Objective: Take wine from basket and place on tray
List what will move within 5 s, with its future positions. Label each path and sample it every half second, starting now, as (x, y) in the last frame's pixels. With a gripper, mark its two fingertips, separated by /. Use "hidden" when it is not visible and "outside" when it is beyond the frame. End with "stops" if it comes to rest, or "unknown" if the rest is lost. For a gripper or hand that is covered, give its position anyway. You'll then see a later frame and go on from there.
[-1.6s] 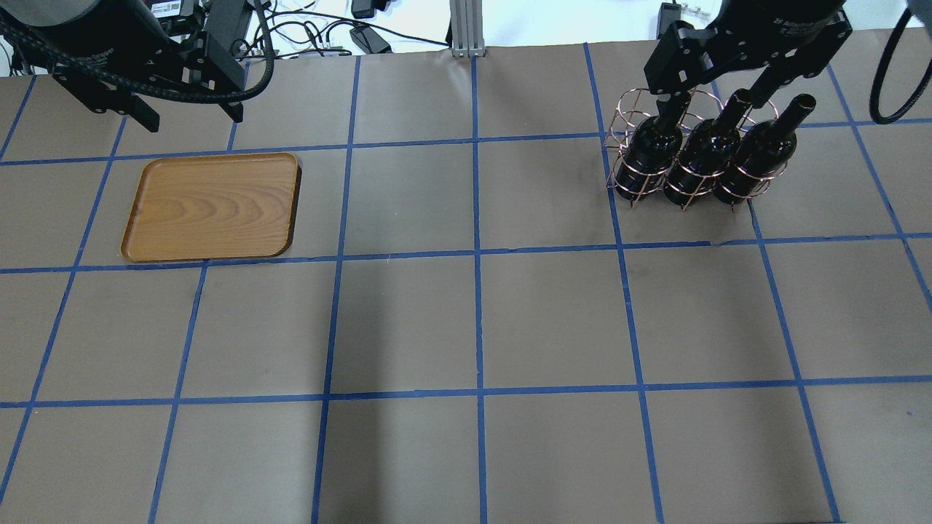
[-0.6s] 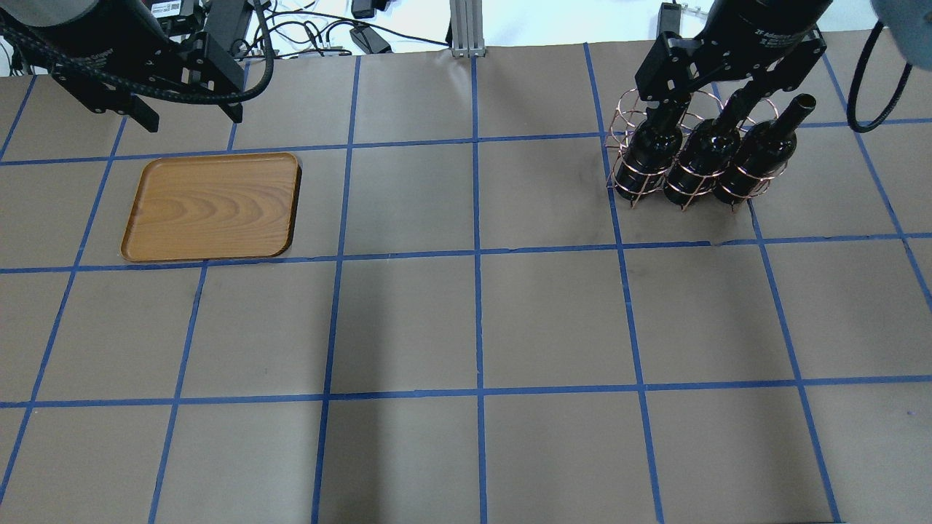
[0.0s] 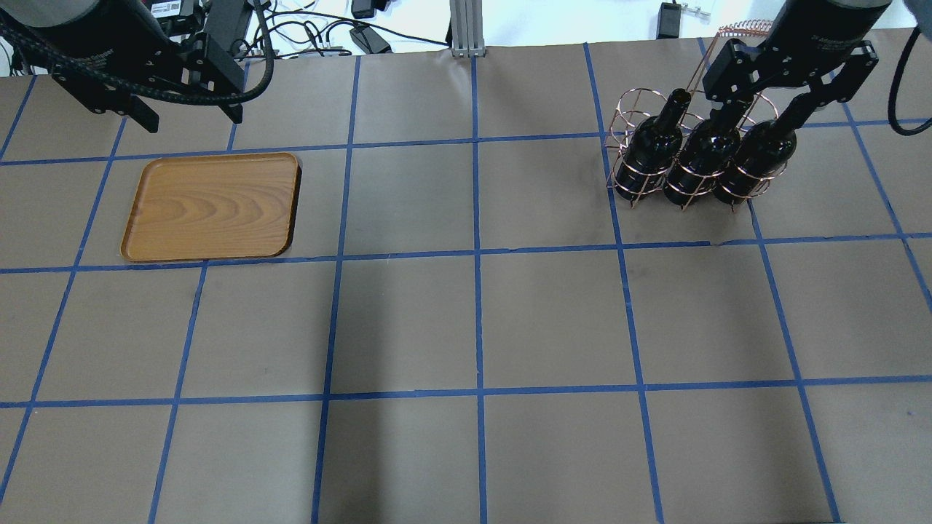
dark wine bottle: (706, 153) (706, 153) (706, 153) (706, 153) (706, 153) (706, 151) (704, 146) (709, 138) (733, 121) (680, 150) (526, 183)
robot's right gripper: (715, 115)/(790, 116) (720, 107)/(789, 106) (712, 108)/(778, 108) (709, 108)/(769, 107) (713, 103)/(763, 101) (715, 108)/(754, 107) (721, 109)/(743, 108) (724, 88)/(748, 87) (771, 60)/(800, 58) (711, 88)/(744, 88) (515, 135)/(543, 137)

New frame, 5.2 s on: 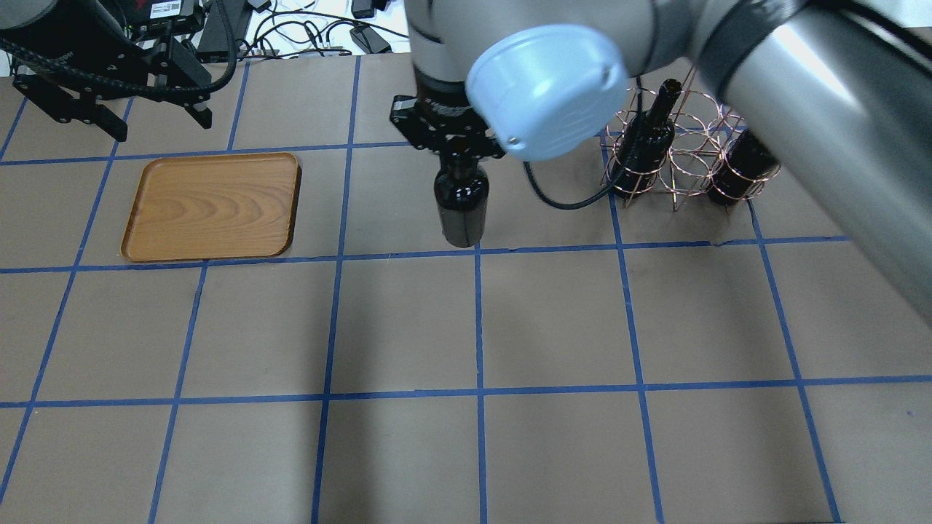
dark wine bottle: (462, 201) (424, 238) (422, 253) (422, 256) (422, 256) (422, 256) (422, 256) (422, 256) (419, 253) (415, 247) (406, 237)
robot's left gripper: (127, 135)/(206, 122) (121, 138)/(200, 125) (121, 138)/(200, 125) (122, 140)/(201, 127) (141, 148)/(218, 135) (221, 153)/(295, 140) (324, 178)/(393, 165) (359, 202)/(425, 191) (375, 213)/(433, 204) (393, 216)/(420, 212) (376, 194)/(400, 191)
robot's right gripper: (448, 162)/(474, 165) (404, 208)/(427, 211) (402, 223)/(425, 227) (385, 214)/(429, 220) (413, 164)/(481, 170) (603, 103)/(683, 102) (681, 94)/(772, 93) (672, 107)/(766, 103) (642, 135)/(731, 133) stops

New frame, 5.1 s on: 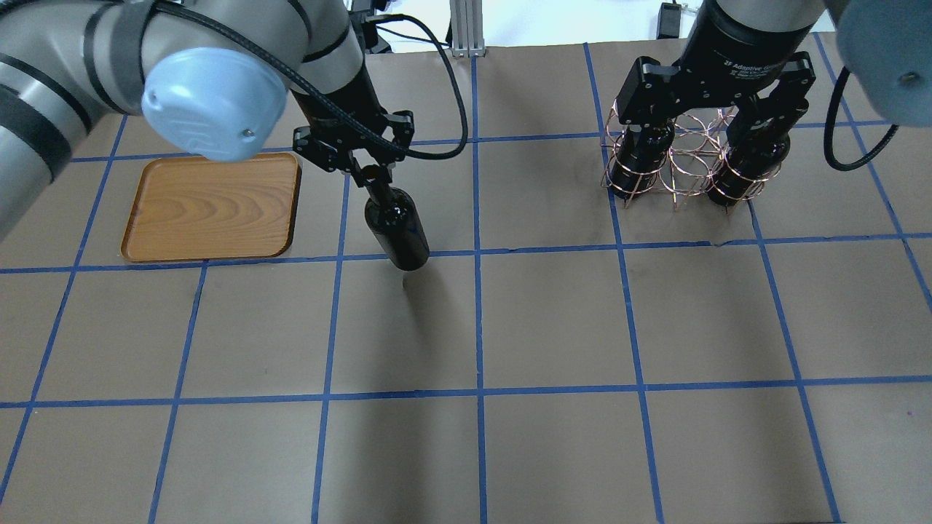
dark wine bottle: (395, 226) (292, 185) (215, 159) (198, 165) (180, 172) stops
robot's left gripper: (363, 182)/(387, 178) (240, 123)/(264, 121) (143, 103)/(164, 104) (119, 111)/(139, 112) (114, 122)/(135, 124) (115, 118)/(136, 120) (110, 121)/(140, 124) (70, 108)/(133, 113) (71, 136)/(149, 139) (159, 163)/(236, 160) (166, 132)/(245, 126)

